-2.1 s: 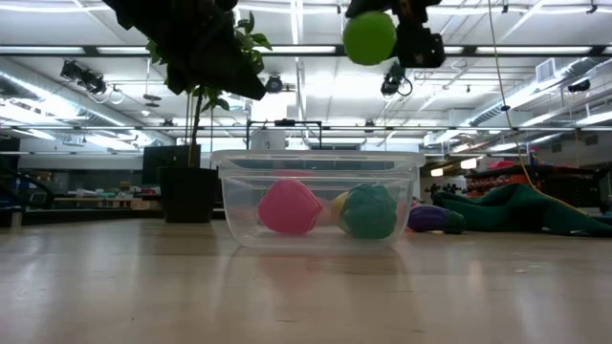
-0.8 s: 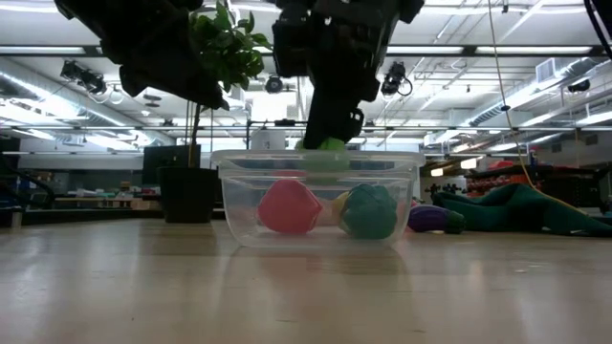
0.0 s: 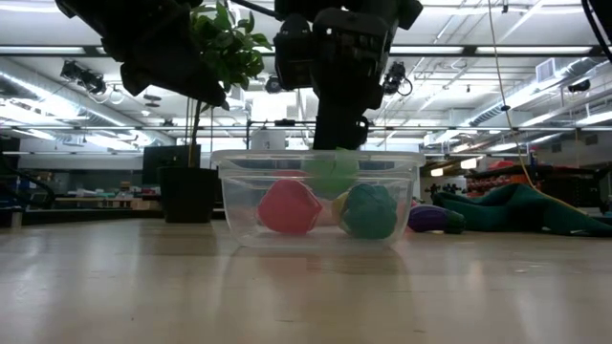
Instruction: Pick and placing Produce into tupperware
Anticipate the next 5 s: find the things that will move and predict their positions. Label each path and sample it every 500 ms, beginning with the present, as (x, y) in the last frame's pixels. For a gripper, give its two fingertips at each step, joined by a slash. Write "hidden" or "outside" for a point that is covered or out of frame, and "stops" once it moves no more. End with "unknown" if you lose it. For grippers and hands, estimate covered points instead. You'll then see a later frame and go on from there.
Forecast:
light green toy cabbage: (330, 174) (335, 173) (308, 208) (302, 215) stops
purple toy eggplant: (435, 219) (435, 219) (435, 219) (435, 219) (435, 219) (435, 219) (435, 219) (435, 219) (435, 219) (435, 219) (412, 194)
robot's left gripper: (224, 102)/(225, 99) (226, 99)/(226, 98) (226, 99)/(227, 98) (228, 97)/(229, 95) (235, 88)/(236, 87) (238, 89)/(238, 89) (240, 87)/(240, 86) (269, 54)/(270, 52) (274, 54)/(275, 52) stops
robot's right gripper: (322, 161)/(324, 175) (326, 163)/(329, 177) (324, 163)/(329, 178) (354, 131)/(360, 142) (392, 148)/(401, 153) (426, 187)/(438, 190) (427, 206)/(441, 208) (414, 210)/(431, 214) (414, 217)/(431, 220) (417, 224)/(430, 225) (400, 205)/(409, 208)

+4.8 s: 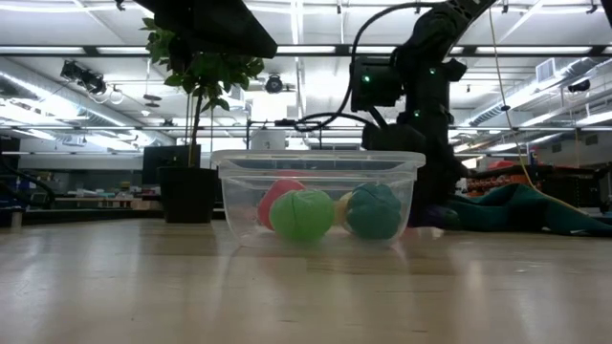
purple toy eggplant: (429, 216) (386, 162) (349, 118) (331, 129) (324, 166) (318, 200) (316, 213) stops
robot's left gripper: (274, 53)/(276, 50) (275, 53)/(275, 52) (274, 53)/(275, 52) (274, 54)/(276, 51) (274, 54)/(275, 52) (274, 54)/(274, 53) (274, 54)/(275, 52) (278, 50)/(279, 48) (278, 69)/(280, 68) (286, 96)/(290, 94) (288, 94)/(291, 92)
robot's right gripper: (416, 220)/(425, 222) (379, 168)/(387, 173) (349, 121)/(357, 131) (325, 127)/(335, 139) (316, 161)/(326, 171) (307, 157)/(321, 170) (345, 153)/(356, 163) (376, 141)/(386, 147) (386, 153)/(397, 156) (391, 171)/(406, 175) (393, 199)/(414, 200)

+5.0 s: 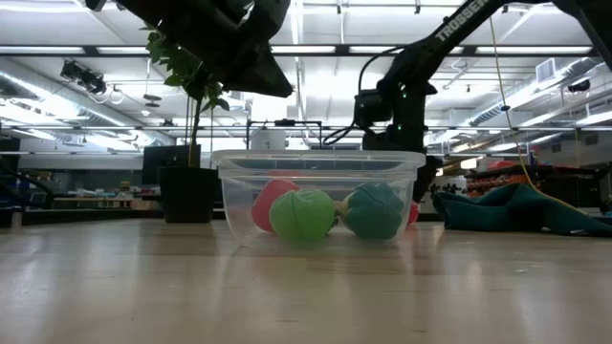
red toy tomato: (402, 210) (402, 210) (402, 210) (390, 189) (379, 168) (368, 144) (348, 113) (341, 149) (341, 170) (337, 178) (333, 184)
robot's left gripper: (288, 94)/(291, 92) (289, 94)/(291, 92) (289, 94)/(292, 92) (289, 94)/(292, 92) (289, 93)/(291, 92) (271, 93)/(275, 91) (266, 85)/(269, 83) (256, 76)/(259, 74) (250, 72)/(252, 70) stops
robot's right gripper: (393, 199)/(414, 200) (392, 213)/(413, 212) (394, 213)/(411, 212) (396, 212)/(412, 212) (378, 186)/(392, 188) (363, 141)/(374, 149) (342, 110)/(354, 127) (337, 146)/(348, 158) (334, 169)/(346, 179) (335, 169)/(348, 179) (350, 152)/(359, 165)

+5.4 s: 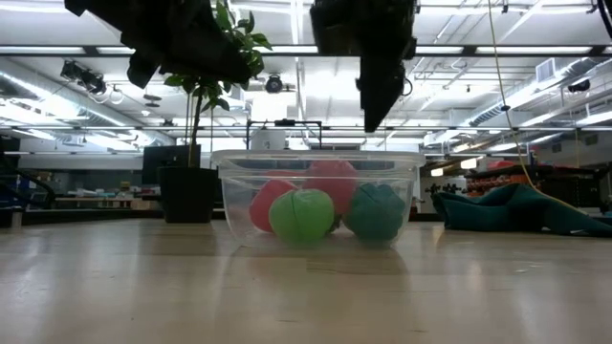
robot's left gripper: (247, 78)/(250, 75) (217, 58)/(219, 55) outside (127, 18)/(126, 17) outside (176, 43)/(176, 43) (182, 47)/(182, 46) (172, 46)/(171, 46) (162, 50)/(162, 50) (165, 53)/(165, 52) (163, 78)/(163, 77)
robot's right gripper: (369, 116)/(371, 132) (405, 70)/(400, 88) (469, 72)/(462, 92) (496, 65)/(497, 88) (493, 72)/(500, 94) (488, 73)/(498, 95) (484, 71)/(495, 94) stops

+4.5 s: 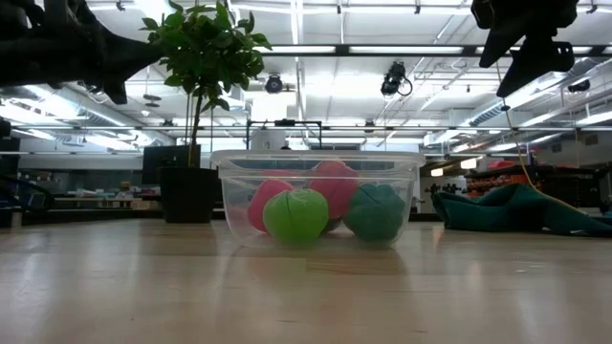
robot's left gripper: (165, 53)/(165, 52) (163, 78)/(163, 77) (157, 83)/(156, 82) stops
robot's right gripper: (483, 71)/(496, 94) (483, 71)/(496, 94) (484, 69)/(496, 92) (503, 57)/(510, 79) (518, 73)/(516, 100) (508, 77)/(497, 108) (494, 90)/(484, 118) (494, 66)/(483, 96) (492, 62)/(480, 92) (494, 40)/(477, 75) (498, 45)/(479, 79)

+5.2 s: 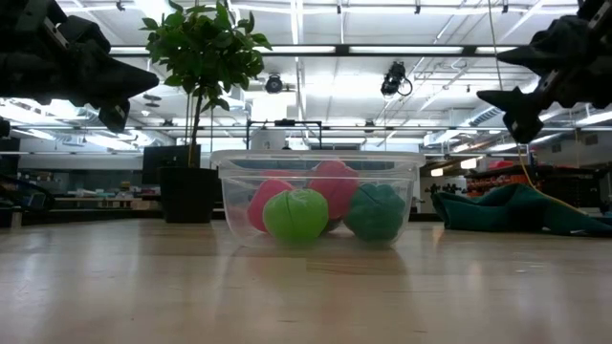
robot's right gripper: (491, 69)/(477, 97) (486, 86)/(485, 87) stops

